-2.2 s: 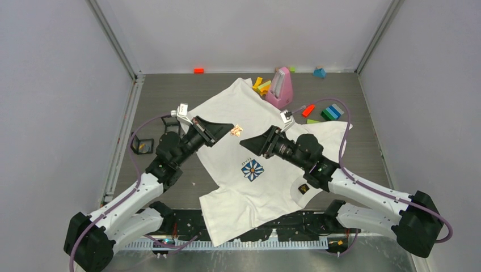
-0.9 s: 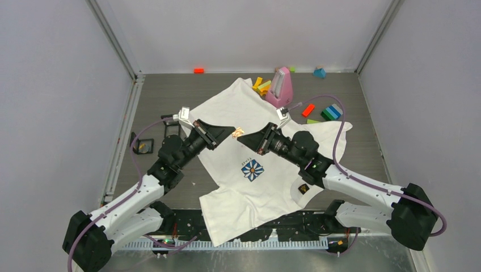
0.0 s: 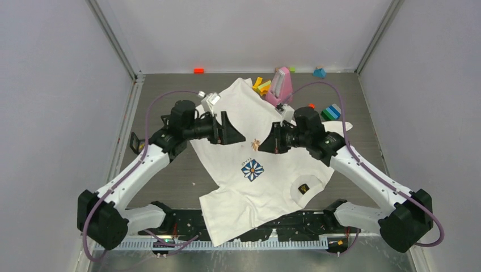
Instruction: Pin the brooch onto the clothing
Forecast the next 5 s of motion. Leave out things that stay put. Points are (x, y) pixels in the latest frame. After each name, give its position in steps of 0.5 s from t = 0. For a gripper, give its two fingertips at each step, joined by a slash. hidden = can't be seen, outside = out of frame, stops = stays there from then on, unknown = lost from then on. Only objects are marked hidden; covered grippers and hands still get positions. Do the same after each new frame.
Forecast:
orange and white brooch: (256, 144) (253, 167) (253, 175) (254, 172) (253, 148) (251, 148) (250, 147) (249, 146) (247, 146) (245, 145) (241, 156)
robot's left gripper: (235, 137)/(246, 139) (250, 165)/(252, 168) (253, 172)/(253, 172) (254, 173)/(254, 173) (251, 147)/(251, 148) (251, 148)/(251, 148) (250, 148)/(250, 149) (250, 148)/(250, 148) (250, 148)/(250, 148) (247, 145)/(247, 146) (235, 156)/(236, 156)
robot's right gripper: (259, 149)/(260, 149) (258, 171)/(258, 171) (258, 176)/(258, 176) (258, 175)/(261, 172) (258, 160)/(262, 156) (254, 149)/(255, 147) (254, 148)/(254, 148) (250, 147)/(250, 147) (250, 149)/(251, 148) (254, 149)/(259, 146) (265, 154)/(278, 157)

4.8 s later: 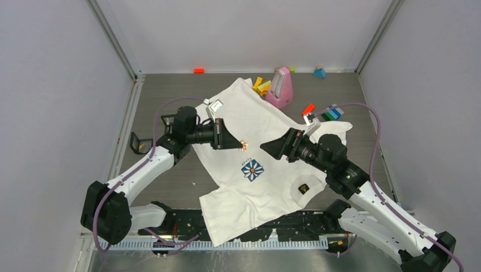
orange and white brooch: (243, 145) (238, 170) (240, 181) (243, 184) (246, 186) (253, 187) (258, 188) (260, 188) (259, 189) hidden hidden
robot's left gripper: (242, 145)/(242, 145) (234, 171)/(235, 171) (239, 181)/(239, 181) (242, 184)/(242, 184) (244, 185)/(245, 185) (253, 188)/(254, 188) (256, 188)/(257, 188) stops
robot's right gripper: (262, 145)/(273, 146) (260, 179)/(274, 179) (256, 193)/(267, 191) (261, 191)/(265, 190) (263, 190)/(263, 190) (265, 189)/(265, 189) (263, 188)/(263, 188) (263, 188)/(263, 188) (260, 193)/(260, 193) (256, 195)/(263, 194) (272, 178)/(283, 178)

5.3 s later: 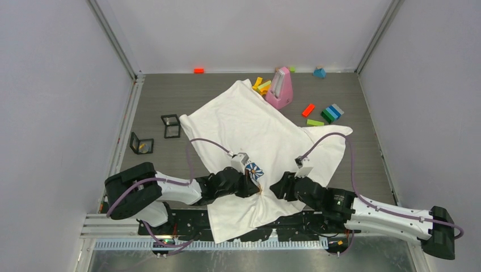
robot's right gripper: (271, 188)/(280, 187) (264, 191)/(267, 191) (264, 190)/(265, 190) (264, 191)/(264, 191) (263, 191)/(263, 191) (263, 192)/(263, 192) (261, 192)/(261, 192) (260, 194)/(260, 194) (261, 190)/(266, 189) stops

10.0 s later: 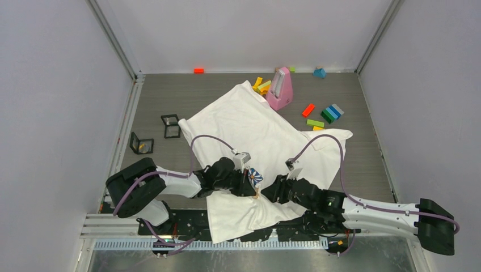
robot's left gripper: (255, 192)/(255, 192) (245, 179)/(259, 186) (193, 145)/(212, 142) (144, 149)/(162, 136) (136, 155)/(148, 143) (139, 154)/(149, 144) (139, 151)/(149, 143) (140, 149)/(149, 142) (141, 147)/(148, 141) (140, 144)/(147, 139) (137, 146)/(147, 138)
robot's right gripper: (262, 191)/(268, 190) (268, 171)/(285, 172) (275, 153)/(294, 156) (280, 149)/(299, 152) (273, 153)/(290, 155) (270, 154)/(285, 155) (268, 155)/(283, 157) (266, 156)/(280, 158) (264, 157)/(277, 158) stops

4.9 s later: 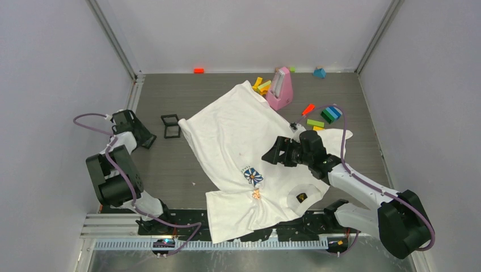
small gold brooch: hidden hidden hidden hidden hidden (147, 136) hidden hidden hidden hidden (165, 122)
robot's left gripper: (137, 146)/(147, 137) (137, 147)/(147, 140) (139, 144)/(145, 140) (139, 140)/(141, 138) (142, 140)/(143, 140) (142, 136)/(144, 134) (141, 141)/(149, 134) (142, 139)/(149, 133) (145, 138)/(149, 134) (143, 133)/(144, 132) (150, 125)/(151, 124)

